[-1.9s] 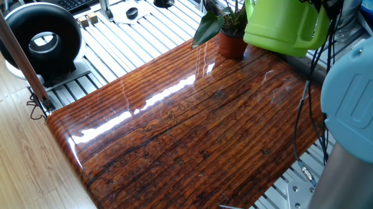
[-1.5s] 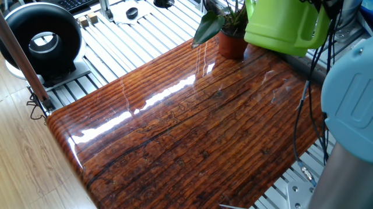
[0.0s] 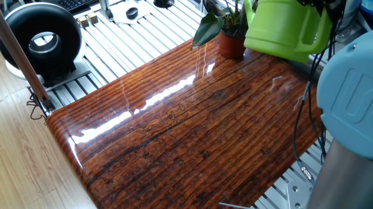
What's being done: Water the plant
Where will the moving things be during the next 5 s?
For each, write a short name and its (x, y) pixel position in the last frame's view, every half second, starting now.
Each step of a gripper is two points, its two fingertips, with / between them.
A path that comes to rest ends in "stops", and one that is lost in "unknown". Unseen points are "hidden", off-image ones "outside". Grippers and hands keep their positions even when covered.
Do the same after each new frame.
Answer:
green watering can: (283, 25) (280, 18) (277, 14) (275, 15) (274, 20) (277, 22) (282, 22) (286, 20) (289, 18) stops
potted plant: (231, 31) (236, 33) stops
gripper: (335, 16)/(334, 16) (318, 21)/(318, 20) (305, 22)/(305, 22) (293, 30)/(293, 29) (289, 34)/(289, 33) (297, 31)/(297, 31) (306, 27)/(306, 26) (310, 23)/(310, 23) (318, 17)/(318, 16) stops

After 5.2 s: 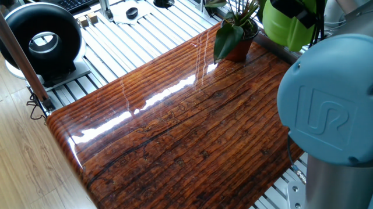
green watering can: (290, 16) (291, 19) (291, 26) (290, 25) (285, 24) (275, 27) (264, 36) (257, 46) (254, 55) (251, 67) (253, 71)
gripper: (319, 14)/(319, 14) (319, 16)/(319, 16) (316, 29)/(316, 29) (317, 29)/(316, 29) (311, 30)/(311, 29) (293, 41)/(293, 40) (279, 58)/(279, 58) (272, 71)/(271, 70) (262, 87)/(262, 86) (254, 106)/(254, 106) (256, 113)/(256, 112)

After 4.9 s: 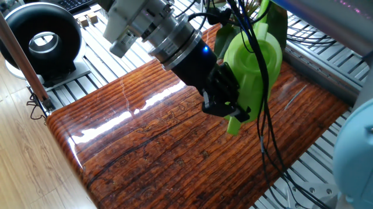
green watering can: (252, 70) (254, 76) (249, 84) (241, 91) (240, 94) (242, 94) (239, 99) (236, 104) (235, 110) (235, 115) (235, 114)
gripper: (255, 112)/(255, 111) (255, 118)/(256, 117) (245, 126)/(245, 126) (237, 132)/(237, 131) (236, 134)/(237, 134) (240, 133)/(240, 133) (233, 140)/(233, 140) (228, 144)/(228, 143) (224, 148)/(224, 148) (217, 159)/(217, 159) (215, 160)/(216, 160)

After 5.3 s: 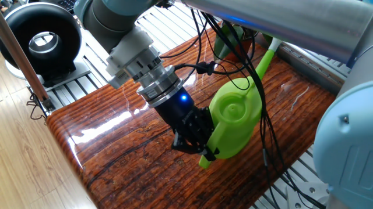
gripper: (221, 155)/(221, 155) (222, 154)/(222, 154) (222, 154)/(222, 154) (224, 154)/(225, 153) (231, 148)/(232, 148) (229, 150)/(230, 149) (229, 153)/(229, 153) (227, 155)/(227, 155) (226, 157)/(226, 156) (225, 157)/(225, 157) (224, 160)/(226, 155)

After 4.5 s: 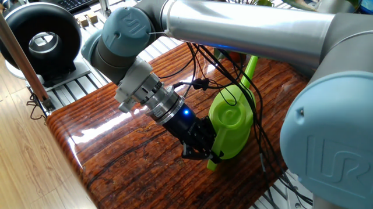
gripper: (225, 157)/(225, 157) (224, 160)/(226, 155) (222, 164)/(226, 152) (216, 166)/(223, 150) (209, 159)/(216, 143) (192, 148)/(200, 134) (180, 128)/(181, 128) (175, 97)/(175, 96) (174, 79)/(174, 79) (183, 77)/(184, 77) (174, 76)/(175, 75)

